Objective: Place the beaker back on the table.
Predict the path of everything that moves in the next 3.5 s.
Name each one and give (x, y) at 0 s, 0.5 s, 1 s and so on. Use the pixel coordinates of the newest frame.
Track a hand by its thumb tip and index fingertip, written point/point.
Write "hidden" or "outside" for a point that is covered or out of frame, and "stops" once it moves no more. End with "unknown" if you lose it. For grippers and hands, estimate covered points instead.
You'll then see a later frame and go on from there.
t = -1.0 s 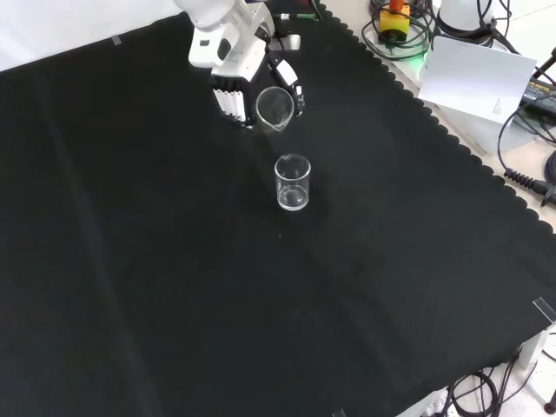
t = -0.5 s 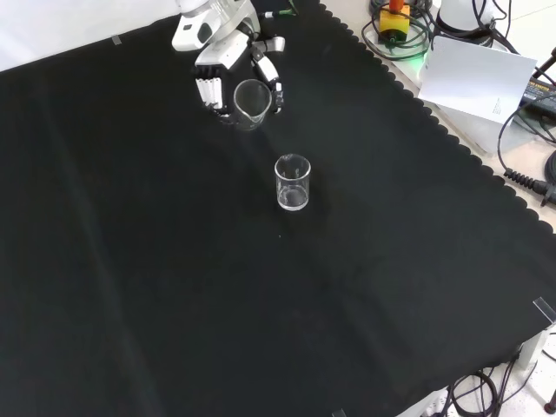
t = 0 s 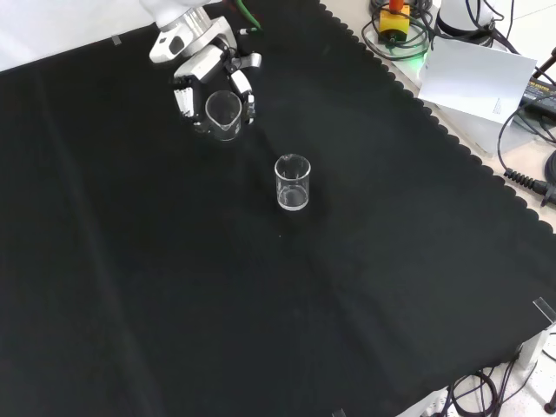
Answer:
clear glass beaker: (224, 116) (224, 128) (223, 140) (222, 153) (225, 151) (228, 149) (228, 154) (219, 156)
white five-fingered robot hand: (249, 121)/(202, 129) (248, 132)/(203, 142) (248, 143)/(203, 154) (247, 155)/(203, 166) (249, 155)/(206, 164) (253, 153)/(208, 161) (253, 156)/(208, 163) (241, 159)/(199, 166)

